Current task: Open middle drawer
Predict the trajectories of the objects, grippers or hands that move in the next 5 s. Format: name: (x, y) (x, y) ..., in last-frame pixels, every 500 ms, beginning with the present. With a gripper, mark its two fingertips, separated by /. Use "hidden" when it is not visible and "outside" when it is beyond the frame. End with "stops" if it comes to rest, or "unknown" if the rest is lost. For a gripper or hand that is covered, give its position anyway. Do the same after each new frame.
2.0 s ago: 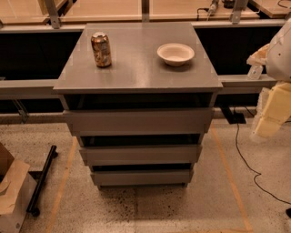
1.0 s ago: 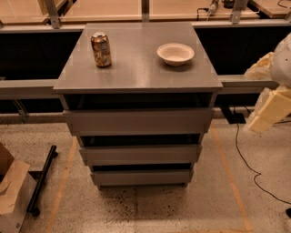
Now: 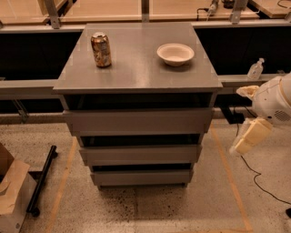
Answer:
robot gripper: (233, 152)/(237, 91) (225, 160)/(228, 102) (217, 167)/(218, 112) (207, 175)/(209, 122) (196, 182)/(199, 133) (195, 183)/(199, 134) (190, 183)/(195, 136) (185, 182)/(191, 138) (179, 181)/(187, 140) (176, 178)/(184, 140) (175, 179)/(184, 141)

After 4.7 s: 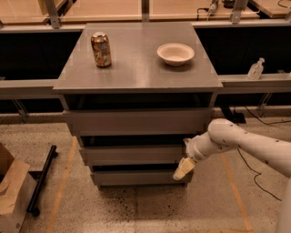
gray drawer: (141, 152) (141, 152) (141, 152) (141, 152) (141, 152) (141, 153) (140, 156) (140, 159) (140, 162) (140, 162) (140, 166)
robot gripper: (176, 178)/(184, 140) (175, 179)/(184, 142) (173, 178)/(182, 141) (170, 175)/(179, 139) (170, 174)/(179, 140) (170, 167)/(179, 142) (171, 165)/(177, 147) (172, 166)/(176, 153) (173, 170)/(176, 158) (172, 172)/(175, 159) (172, 182)/(176, 162)

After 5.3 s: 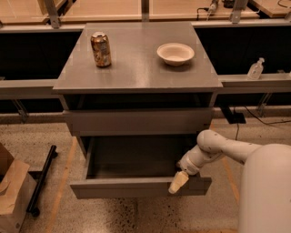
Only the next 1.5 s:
gray drawer: (140, 170) (141, 176) (141, 183) (141, 185)
robot gripper: (171, 191)/(177, 165) (176, 208)/(183, 179) (176, 213)/(184, 183) (183, 213)/(189, 181)

